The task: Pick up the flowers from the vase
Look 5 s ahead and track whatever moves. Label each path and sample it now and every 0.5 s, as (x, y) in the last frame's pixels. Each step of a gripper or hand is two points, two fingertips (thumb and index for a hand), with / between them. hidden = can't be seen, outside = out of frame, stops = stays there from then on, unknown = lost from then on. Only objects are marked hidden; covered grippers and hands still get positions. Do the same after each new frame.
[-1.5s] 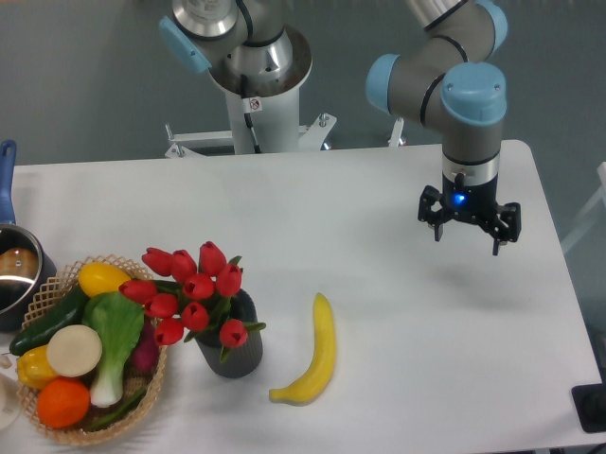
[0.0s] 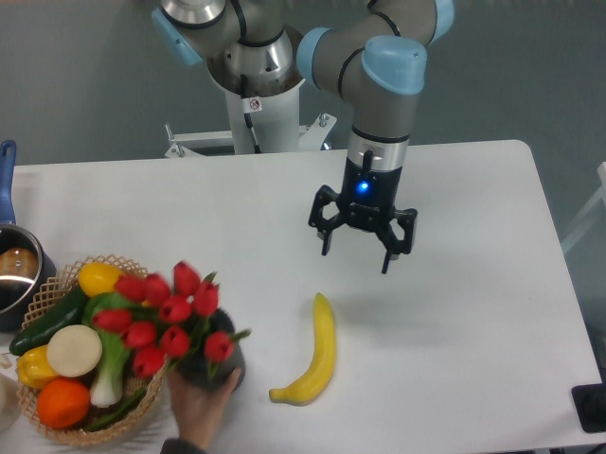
red tulip bouquet: (170, 324) (156, 345) (156, 348) (156, 348) (155, 349) (144, 351) (154, 356) (146, 341) (162, 308) (173, 278) (283, 269)
dark gray ribbed vase: (211, 352) (202, 370) (202, 372) (202, 372) (202, 372) (195, 374) (196, 370) (194, 366) (191, 365) stops
human hand: (238, 371)/(171, 365) (226, 402)/(161, 387) outside outside outside outside outside outside outside outside outside
gripper: (380, 269)/(326, 252) (351, 274)/(296, 251) (300, 307)/(249, 271) (249, 349)/(204, 303) (203, 356)/(163, 307) (180, 342)/(172, 332) (184, 336)/(184, 336) (173, 321)/(173, 321) (187, 292)/(187, 292) (196, 269)/(196, 269) (290, 263)/(290, 263)

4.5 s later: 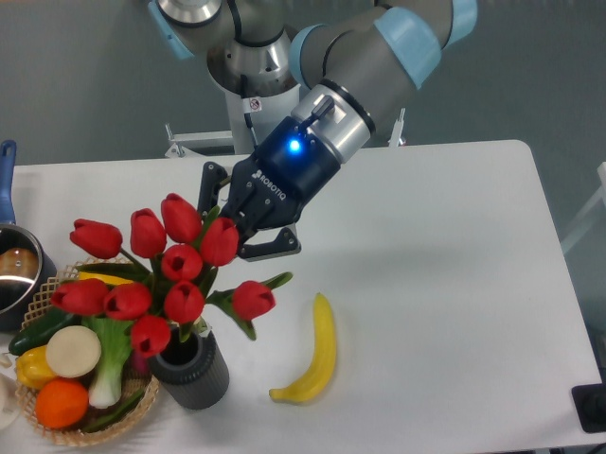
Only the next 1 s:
red tulip bouquet: (173, 278) (283, 269) (440, 279)
gripper: (196, 269)/(196, 269) (290, 263)/(290, 263) (447, 269)/(447, 269)

